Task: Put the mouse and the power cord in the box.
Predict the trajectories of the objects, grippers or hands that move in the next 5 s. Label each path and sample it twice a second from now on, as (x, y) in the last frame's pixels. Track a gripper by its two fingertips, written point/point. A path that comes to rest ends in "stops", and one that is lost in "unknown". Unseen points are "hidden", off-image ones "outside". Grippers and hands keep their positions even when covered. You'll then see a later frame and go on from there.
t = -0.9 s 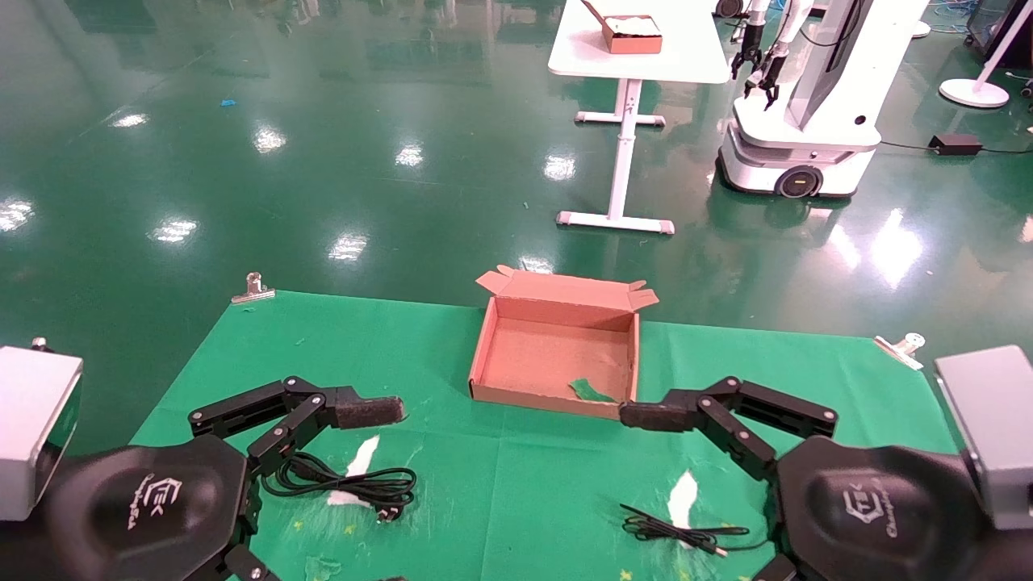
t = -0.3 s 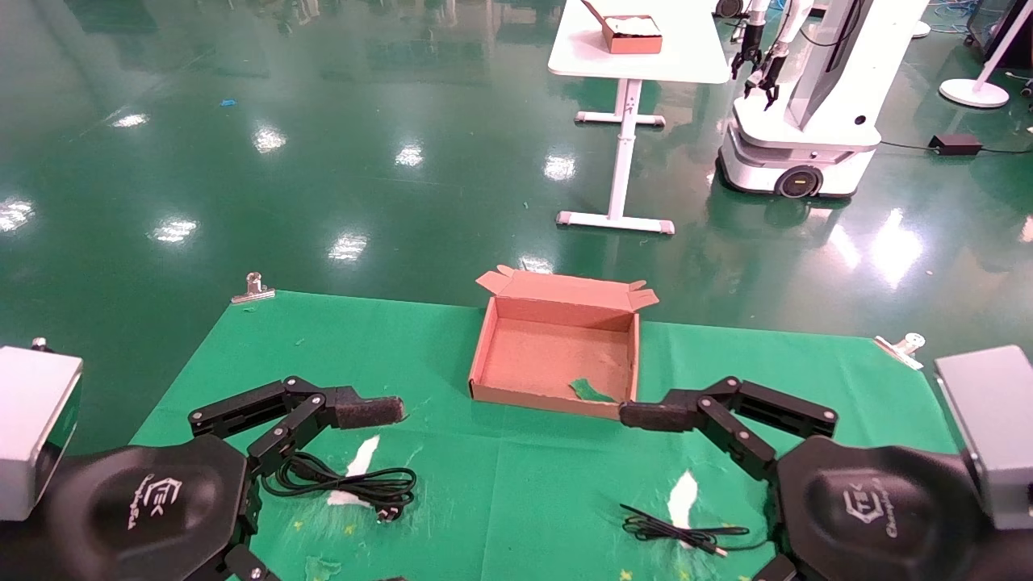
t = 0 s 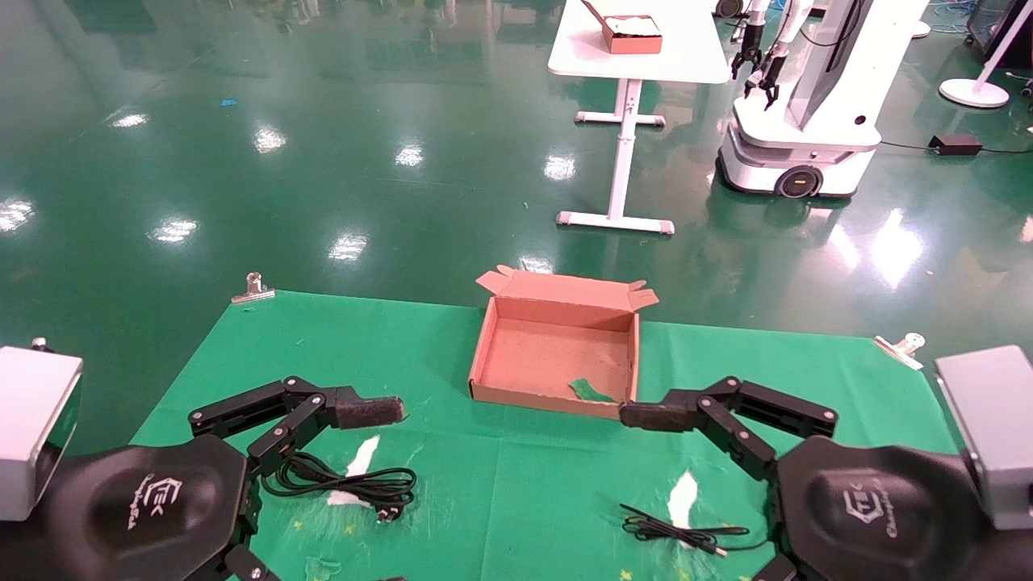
black bundled power cord: (341, 484) (341, 484) (341, 484) (341, 484) (341, 484) (341, 484) (341, 484) (343, 485) (362, 433) (391, 346) (421, 259)
black wired mouse: (739, 518) (739, 518) (739, 518) (739, 518) (739, 518) (739, 518) (739, 518) (736, 513) (709, 464) (667, 386) (625, 309)
robot's left gripper: (391, 573)/(389, 431) (394, 565)/(390, 436) (395, 549)/(395, 455) (358, 529)/(368, 458) (337, 517)/(351, 453) (334, 516)/(348, 454) (336, 513)/(348, 455) (342, 504)/(351, 465) (347, 492)/(350, 478) (359, 478)/(359, 469) (423, 333)/(419, 326)
robot's right gripper: (630, 554)/(638, 416) (633, 557)/(642, 426) (663, 550)/(669, 454) (700, 540)/(699, 468) (698, 539)/(693, 472) (696, 540)/(691, 473) (694, 536)/(690, 476) (689, 525)/(686, 486) (686, 512)/(685, 499) (690, 465)/(690, 461) (683, 292)/(684, 289)

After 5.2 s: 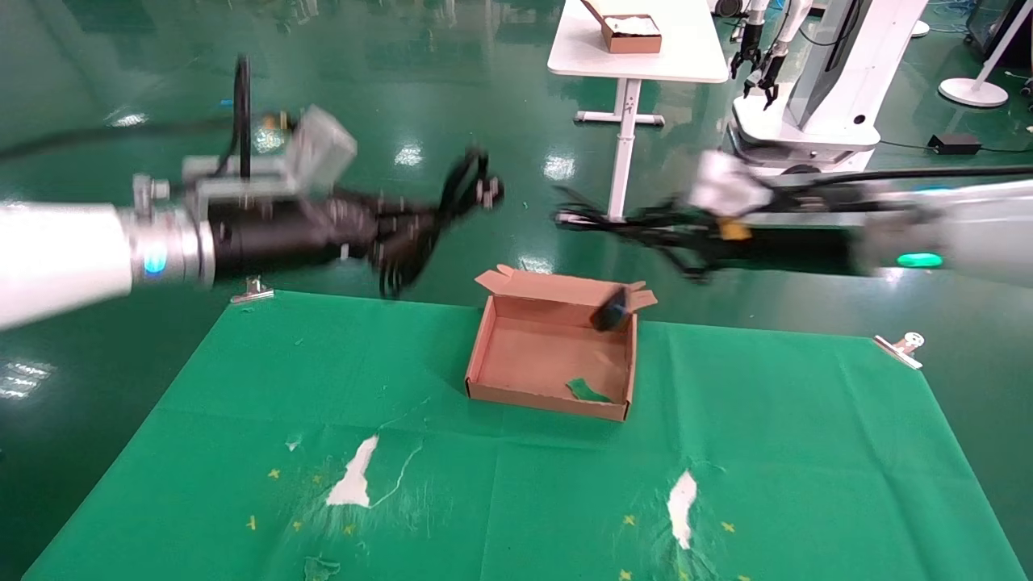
black bundled power cord: (433, 224) (411, 238) (422, 251) (543, 280) (591, 312) (573, 332) (554, 381) stops
black wired mouse: (609, 278) (582, 316) (561, 351) (565, 364) (566, 364) (565, 361) stops
robot's left gripper: (432, 249)/(428, 242) (392, 219)/(387, 212) (428, 255)/(425, 248) (533, 288)/(531, 280) (580, 307)/(579, 298) (579, 311)/(576, 294) (569, 338)/(556, 300) (537, 369)/(510, 306) (483, 419)/(456, 333) (410, 535)/(401, 407) outside/(382, 447)
robot's right gripper: (624, 255)/(625, 252) (575, 296)/(576, 293) (582, 304)/(585, 298) (670, 248)/(681, 225) (680, 253)/(703, 205) (678, 258)/(706, 200) (661, 255)/(697, 198) (647, 268)/(687, 207) (635, 328)/(670, 252) (628, 490)/(644, 371) outside/(636, 438)

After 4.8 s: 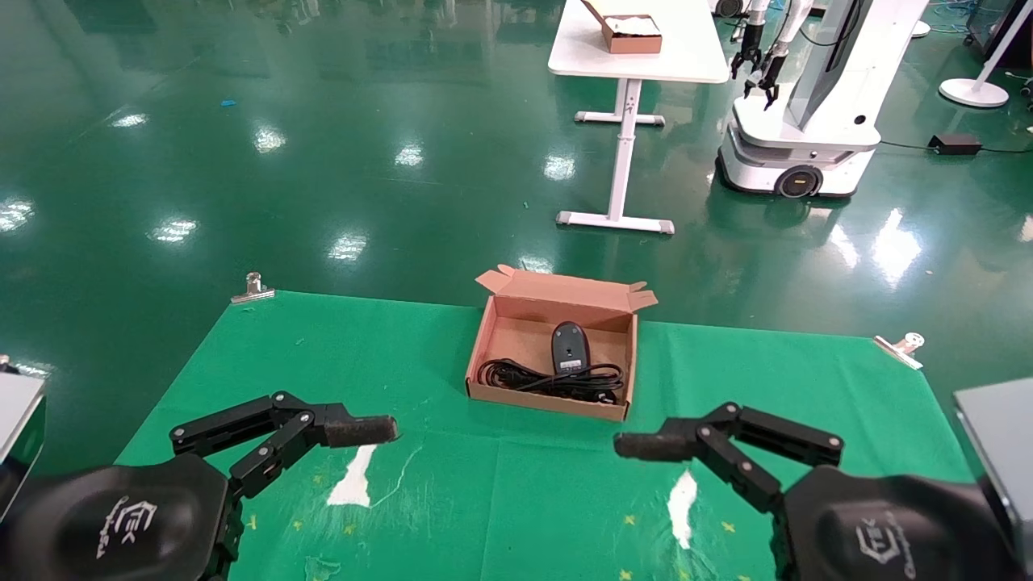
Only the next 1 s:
robot's right gripper: outside/(636, 435) (631, 570)/(637, 426) (630, 558)/(638, 418)

